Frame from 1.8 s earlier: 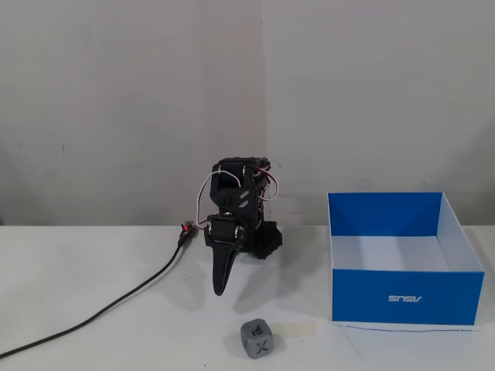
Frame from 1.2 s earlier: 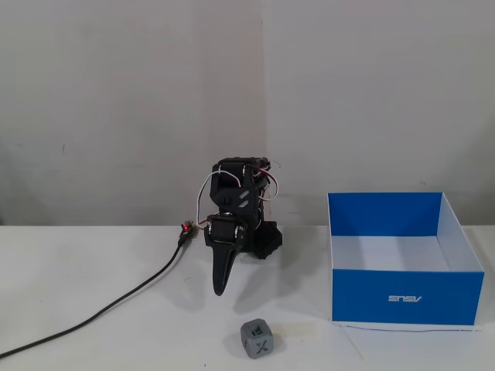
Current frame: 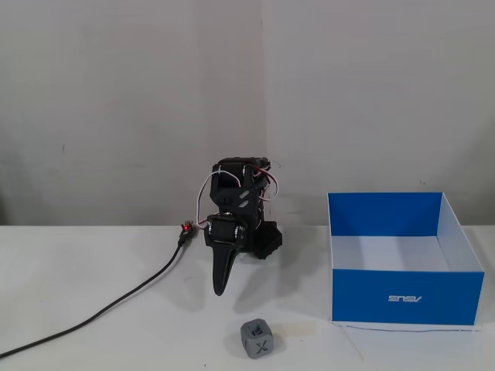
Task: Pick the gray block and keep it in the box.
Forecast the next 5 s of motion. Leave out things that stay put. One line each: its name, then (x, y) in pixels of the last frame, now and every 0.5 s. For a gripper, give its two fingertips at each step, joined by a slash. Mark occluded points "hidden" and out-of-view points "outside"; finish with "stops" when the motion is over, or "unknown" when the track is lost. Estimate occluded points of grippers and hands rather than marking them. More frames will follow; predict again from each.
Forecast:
gray block: (257, 339) (257, 339) (257, 339) (257, 339) (257, 339) (257, 339) (257, 339) (256, 339) (252, 339) (253, 313) (294, 269)
gripper: (222, 294)/(222, 294) (229, 295)/(229, 295) (234, 294)/(234, 294) (237, 283)/(237, 283) (245, 289)/(248, 294) (249, 304)/(260, 318) (252, 317)/(267, 336) (254, 330)/(269, 352) (252, 335)/(261, 348) (250, 326)/(258, 338) (306, 257)/(318, 261)

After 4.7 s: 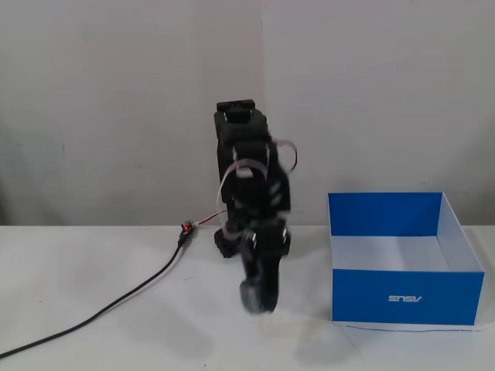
gray block: (256, 295) (319, 251) (381, 206) (374, 249) (371, 266) stops
gripper: (260, 302)/(268, 312) (340, 232)/(354, 233) (376, 213)/(395, 213) (377, 217)/(422, 217) (337, 229)/(339, 229) (230, 253)/(230, 253) (207, 289)/(207, 289) (219, 299)/(219, 299) (226, 302)/(226, 302) (222, 297)/(222, 297) (224, 295)/(224, 295)

